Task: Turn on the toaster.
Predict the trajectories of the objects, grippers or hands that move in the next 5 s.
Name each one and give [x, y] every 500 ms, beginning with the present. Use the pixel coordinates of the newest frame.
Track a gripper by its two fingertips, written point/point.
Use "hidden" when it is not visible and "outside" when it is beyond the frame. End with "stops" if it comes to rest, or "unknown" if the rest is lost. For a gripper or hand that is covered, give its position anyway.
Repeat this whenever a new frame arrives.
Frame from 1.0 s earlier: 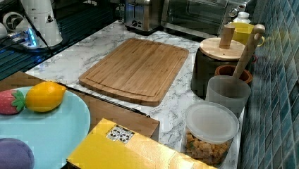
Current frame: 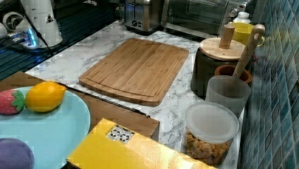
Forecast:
toaster lever: [133, 4] [133, 4] [133, 4] [133, 4] [133, 4] [133, 4] [133, 5] [133, 5] [133, 9] [134, 15] [134, 18]
robot gripper: outside outside outside outside outside outside outside [131, 3]/[135, 3] [131, 7]/[135, 8] [132, 12]/[135, 13] [132, 15]/[135, 16]

